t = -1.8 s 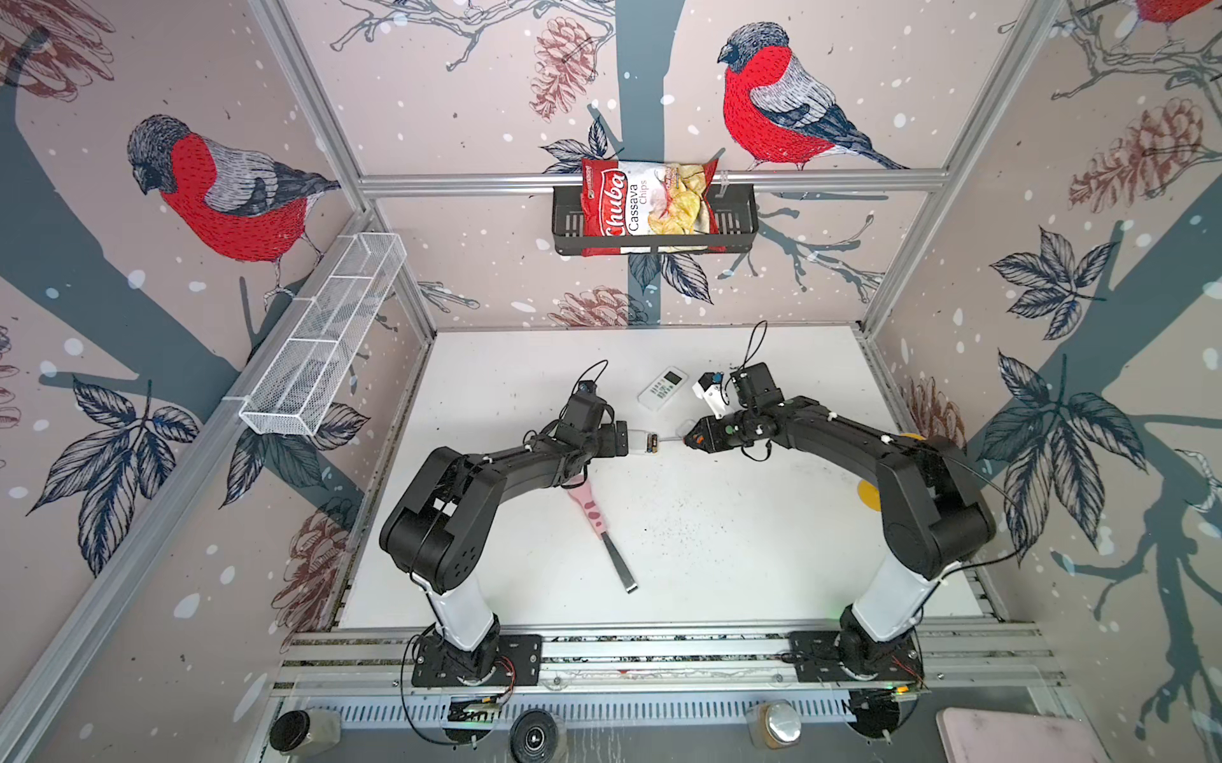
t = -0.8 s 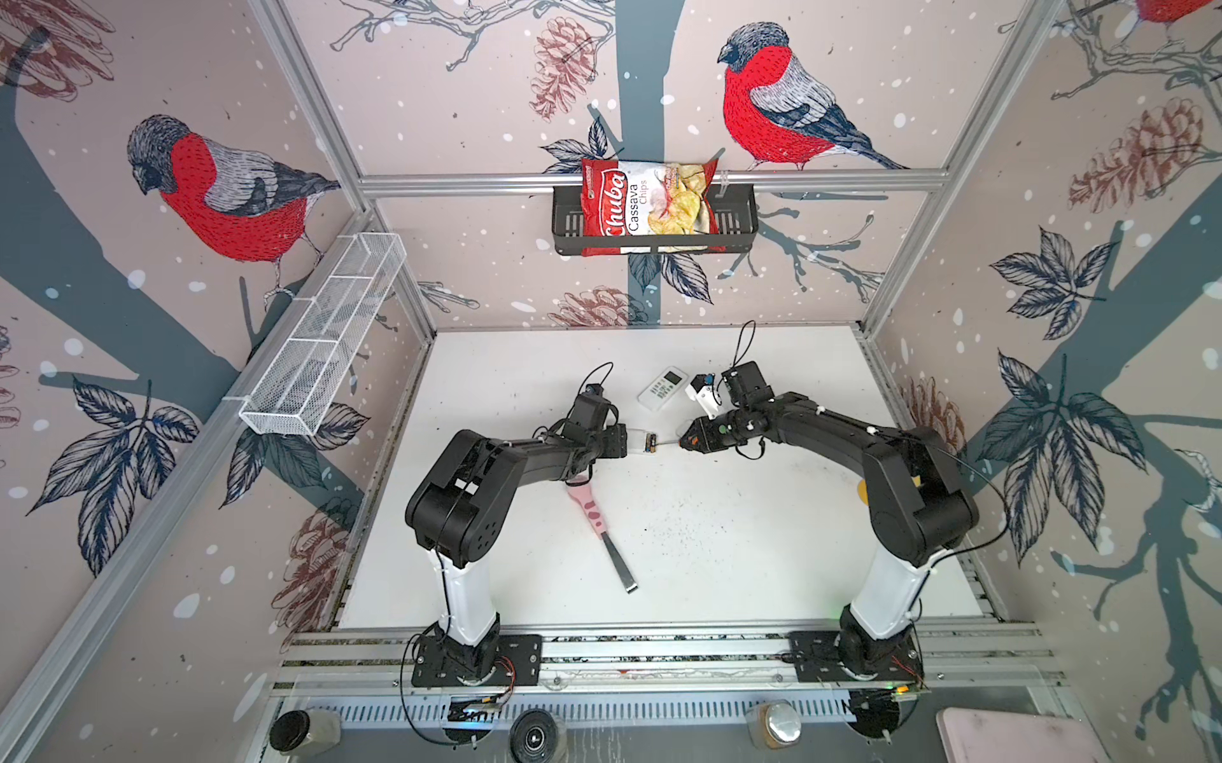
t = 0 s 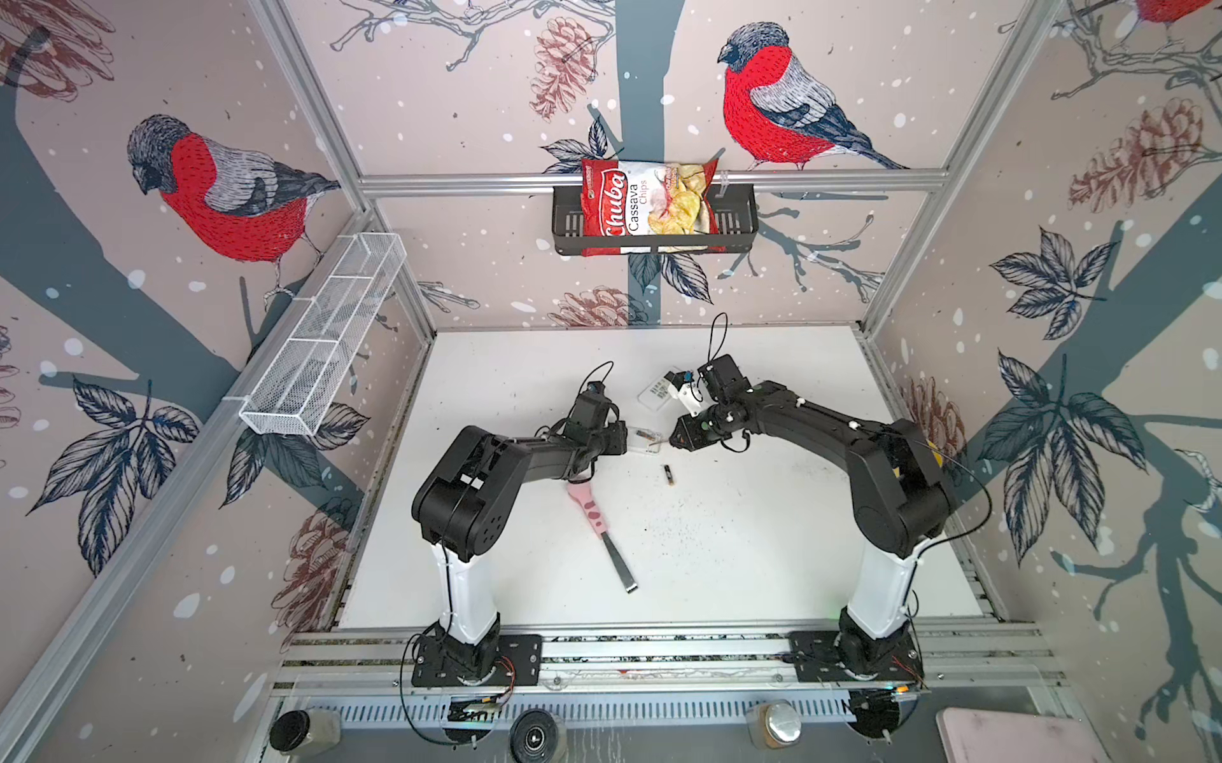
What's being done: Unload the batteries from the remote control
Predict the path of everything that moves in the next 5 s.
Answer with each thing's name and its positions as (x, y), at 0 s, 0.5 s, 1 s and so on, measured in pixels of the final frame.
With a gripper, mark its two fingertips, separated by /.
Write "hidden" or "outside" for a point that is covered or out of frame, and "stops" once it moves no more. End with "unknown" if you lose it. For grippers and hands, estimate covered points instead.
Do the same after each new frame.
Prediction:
orange-handled screwdriver: (678, 441) (696, 423) (714, 404) (743, 410) (755, 414) (742, 414) (732, 420) stops
small dark battery: (668, 473) (725, 482) (781, 490) (805, 479) (819, 473) hidden hidden hidden hidden hidden hidden
small dark battery: (645, 437) (640, 420) (634, 402) (634, 402) (634, 402) (634, 402) (634, 402) (634, 402) hidden hidden (634, 402)
robot's left gripper: (604, 433)/(628, 433) (606, 434)/(632, 434) (598, 430)/(636, 430) (595, 433)/(633, 432) (588, 432)/(628, 432) (582, 433)/(622, 433) (577, 437)/(618, 436) (570, 435)/(613, 433) (566, 420)/(612, 423) (612, 373)/(653, 386) (636, 354)/(672, 369)
robot's right gripper: (670, 442)/(676, 440) (676, 437)/(682, 435) (711, 407)/(718, 407) (771, 421)/(779, 422) (756, 414)/(764, 416) (741, 418)/(748, 419) (730, 425)/(741, 427) (723, 428)/(743, 430) (720, 415)/(752, 418) (729, 400)/(764, 404) (729, 403)/(766, 408)

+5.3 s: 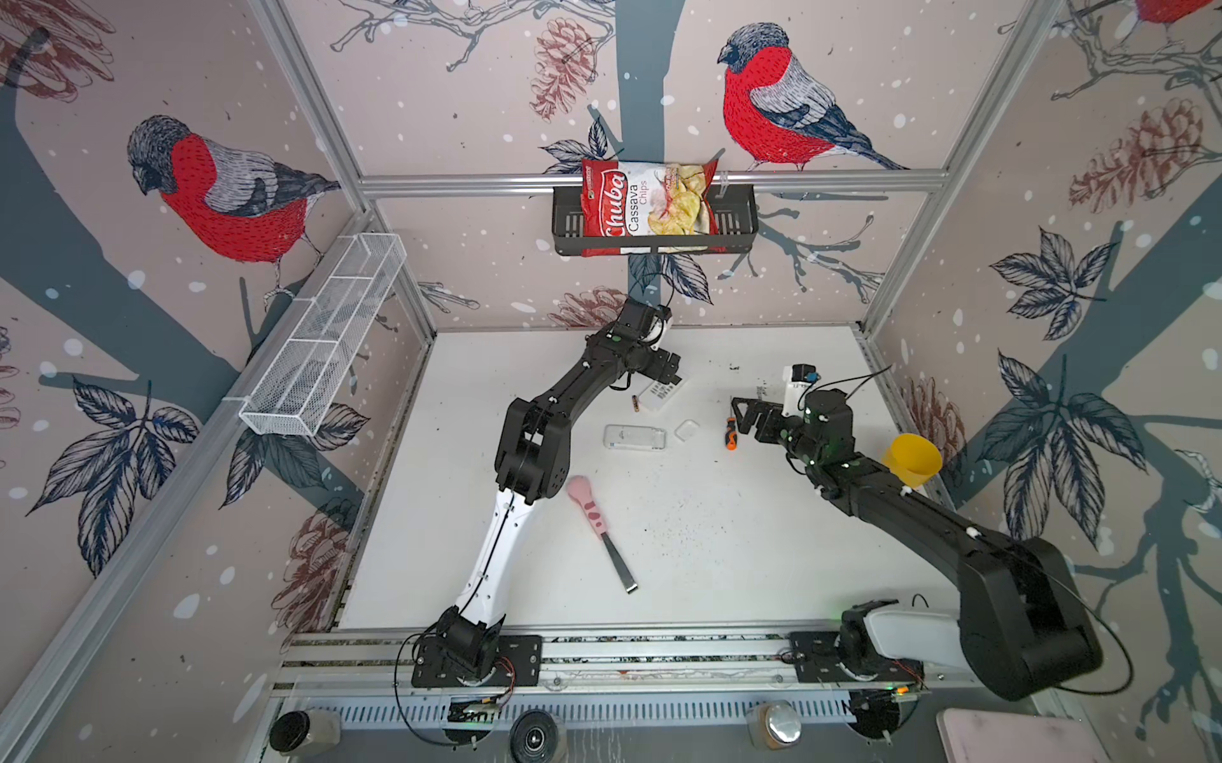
white remote with display: (661, 391) (661, 391) (661, 391) (661, 391) (661, 388) (663, 363) (661, 341) (663, 328) stops
robot's left gripper: (644, 353)/(677, 368) (650, 374)/(680, 390) (658, 376)/(687, 391) (662, 376)/(685, 389) (665, 377)/(683, 386) (665, 340)/(683, 346) (658, 319)/(671, 323) (667, 308)/(673, 311) stops
robot's right gripper: (734, 401)/(772, 407) (736, 402)/(774, 408) (736, 403)/(773, 409) (735, 403)/(772, 409) (735, 403)/(772, 409) (754, 387)/(785, 390) (713, 358)/(730, 349) (688, 346)/(697, 332) (672, 348)/(673, 332) (663, 340)/(664, 324) (657, 336)/(658, 322)

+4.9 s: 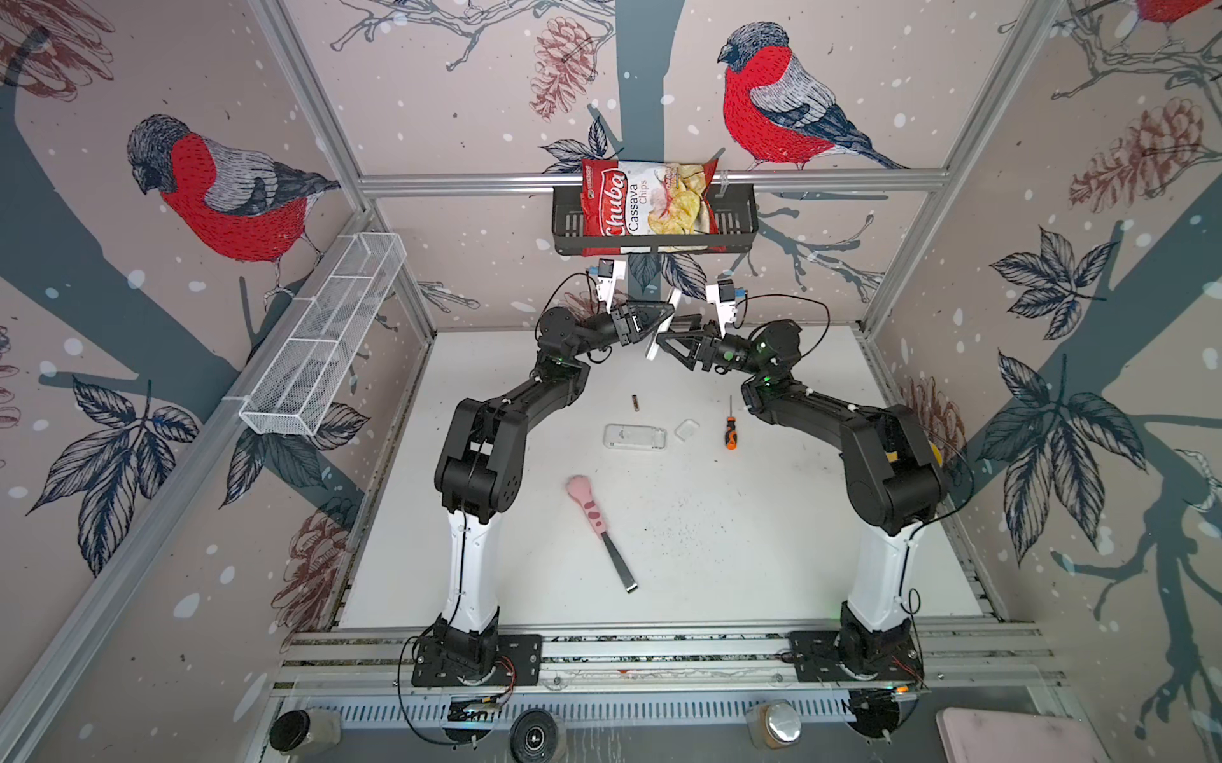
white remote with display: (664, 324) (661, 326) (661, 329) (662, 342) (652, 378) (637, 439) (632, 464) (632, 468) (635, 471) (641, 466) (644, 464)
white battery cover: hidden hidden hidden hidden (655, 397) hidden hidden hidden hidden hidden (664, 462)
robot's left gripper: (671, 304)/(673, 307) (669, 306)/(671, 309) (669, 306)/(671, 310) (634, 299)/(644, 303) (605, 333)/(631, 332) (578, 385)/(614, 386) (551, 409)/(592, 411) (544, 418)/(588, 421) (554, 404)/(598, 414) (556, 398)/(600, 411) (578, 385)/(616, 405)
robot's right gripper: (657, 337)/(658, 323) (657, 332)/(658, 324) (660, 330)/(661, 324) (664, 336)/(667, 330) (647, 388)/(660, 378) (638, 456)/(651, 437) (635, 485)/(646, 464) (632, 489)/(643, 464) (636, 492)/(651, 460) (645, 484)/(662, 453) (655, 467)/(674, 436)

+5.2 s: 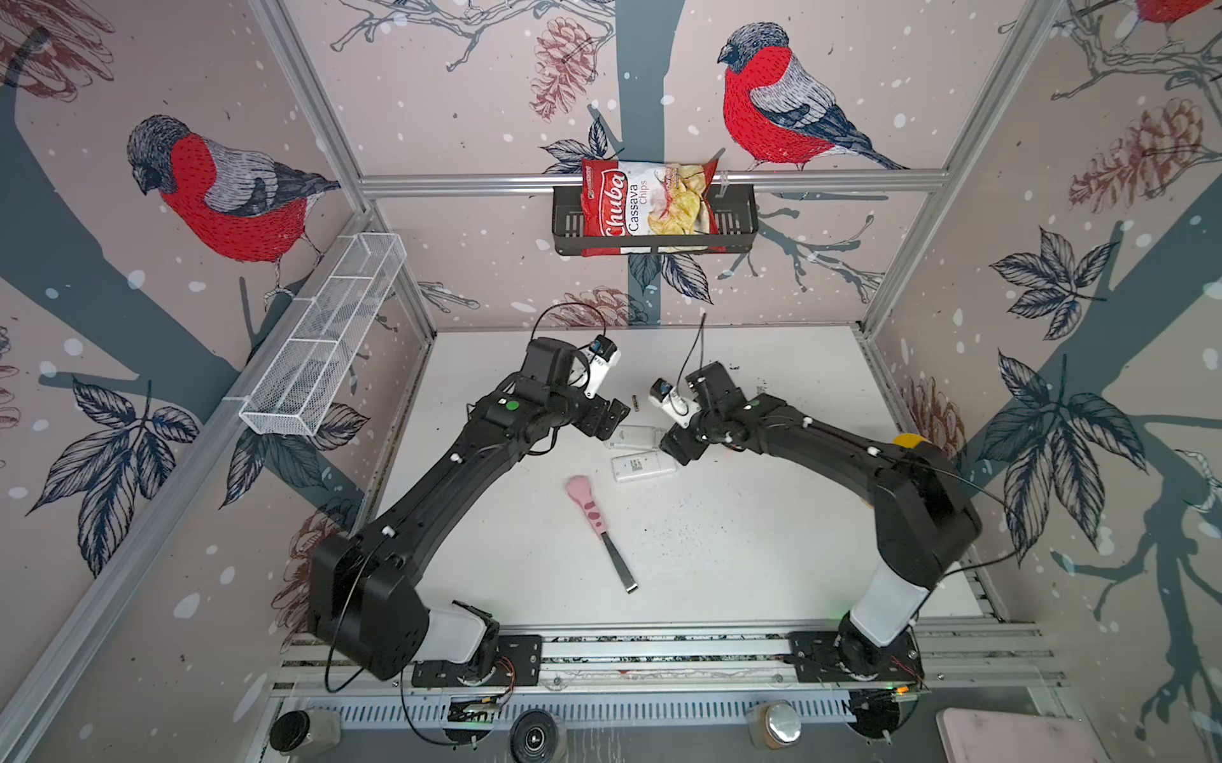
white remote with display: (644, 464) (644, 464) (644, 464) (644, 464) (644, 463) (646, 460) (648, 457) (656, 451) (670, 448) stops
white battery cover: (664, 462) (664, 462) (664, 462) (664, 462) (664, 460) (665, 457) (667, 452) (674, 445) (689, 438) stops
robot's left gripper: (594, 388)/(628, 411) (614, 418)/(639, 450) (615, 443)/(636, 473) (622, 449)/(641, 478) (625, 456)/(640, 481) (626, 461)/(640, 484) (630, 463)/(641, 481) (636, 443)/(648, 463) (650, 453)/(663, 478) (647, 442)/(661, 465) (647, 437)/(663, 459)
robot's right gripper: (662, 446)/(684, 419) (711, 411)/(737, 403) (725, 401)/(748, 398) (724, 402)/(746, 401) (722, 403)/(745, 403) (722, 403)/(745, 402) (720, 403)/(743, 402) (716, 403)/(739, 403) (692, 408)/(716, 405) (694, 429)/(713, 424) (680, 435)/(701, 429)

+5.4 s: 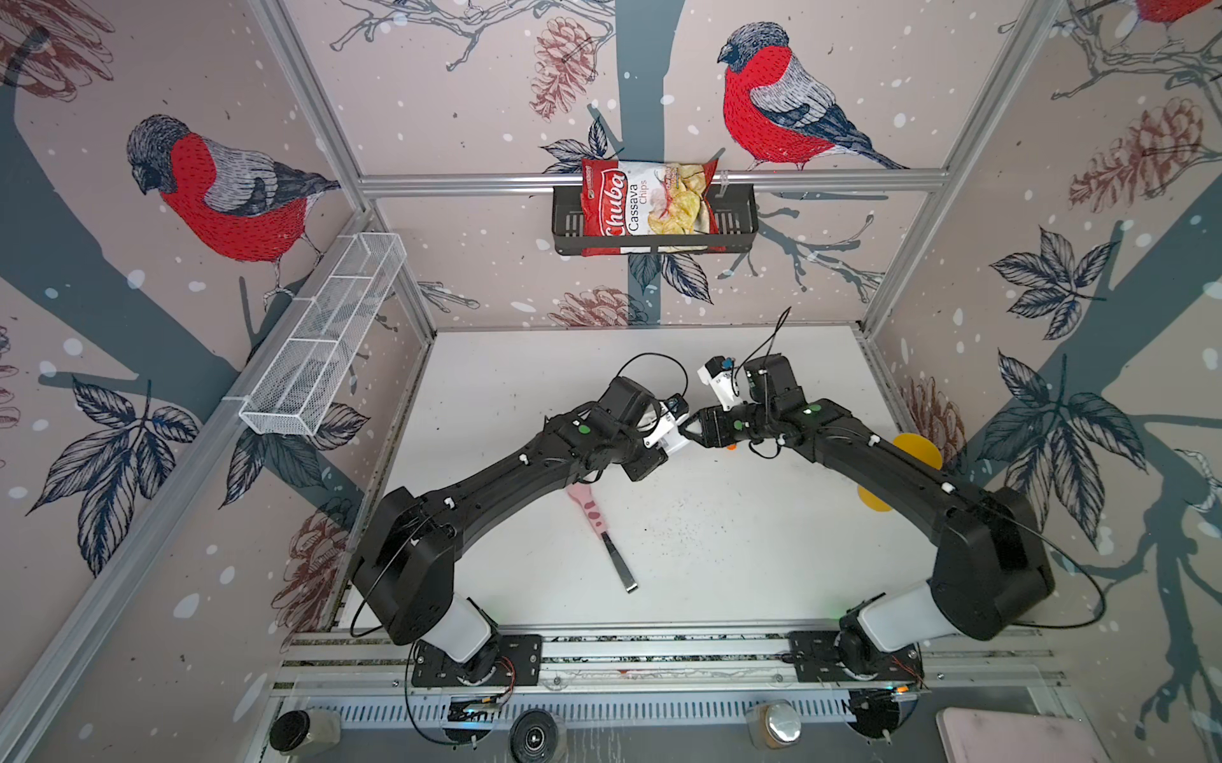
white battery cover: (685, 433) (685, 433) (685, 433) (685, 433) (685, 433) (686, 431) (684, 429) (684, 429) (685, 429) (690, 419) (701, 398)
robot's right gripper: (680, 429)/(696, 425) (687, 424)/(698, 421) (683, 427)/(697, 423) (679, 427)/(696, 422) (682, 427)/(693, 423) (693, 417)/(701, 415) (682, 425)/(703, 419) (687, 423)/(699, 419) (690, 419)/(698, 416) (689, 417)/(693, 416) (694, 403)/(698, 401)

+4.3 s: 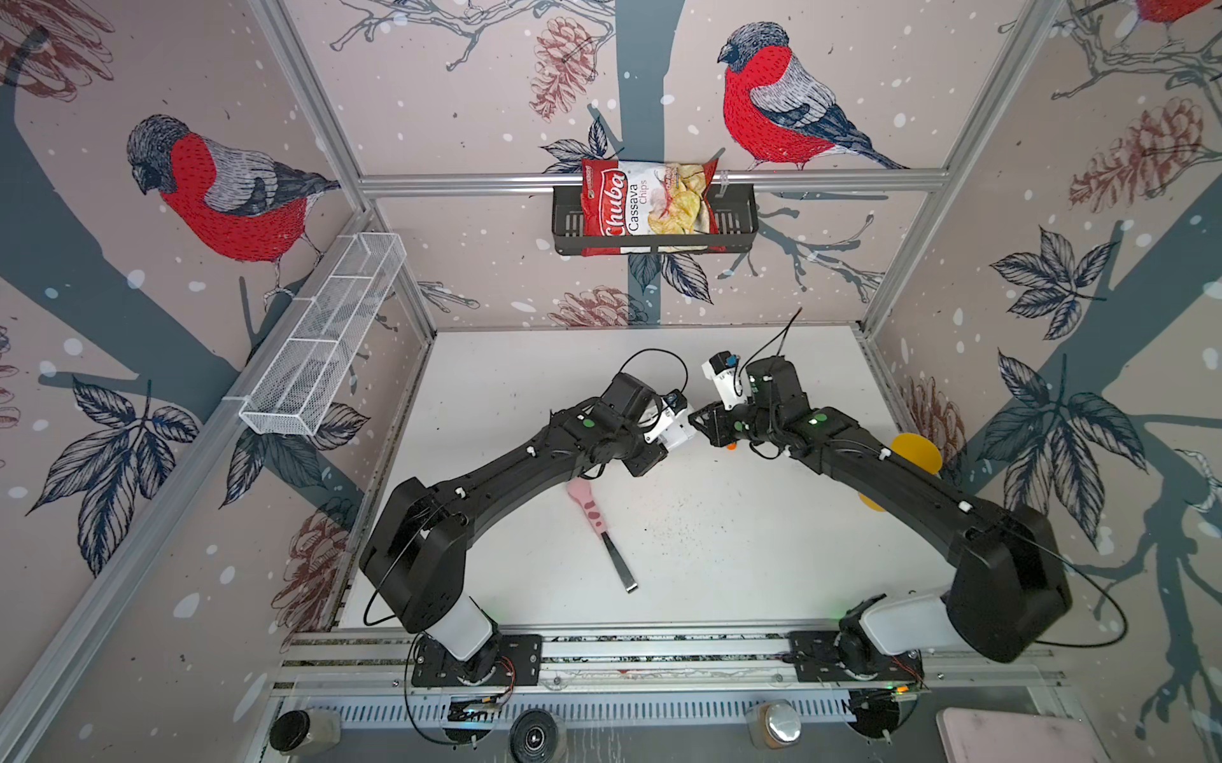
white remote with display: (666, 439) (667, 440) (668, 443) (664, 455) (657, 468) (651, 471) stops
white battery cover: (685, 427) (696, 406) (704, 397) (700, 417) (698, 431) stops
robot's left gripper: (648, 434)/(664, 455) (648, 434)/(664, 455) (647, 437)/(663, 457) (646, 452)/(660, 473) (641, 466)/(652, 488) (633, 467)/(644, 488) (628, 463)/(641, 490) (616, 455)/(632, 487) (603, 439)/(625, 475) (605, 401)/(644, 429) (601, 417)/(646, 431)
robot's right gripper: (689, 419)/(694, 417) (689, 412)/(693, 411) (710, 393)/(713, 393) (701, 415)/(703, 416) (692, 418)/(707, 420) (694, 415)/(711, 417) (695, 413)/(713, 415) (695, 413)/(714, 414) (699, 409)/(718, 411) (716, 417)/(736, 419) (722, 436)/(743, 438)

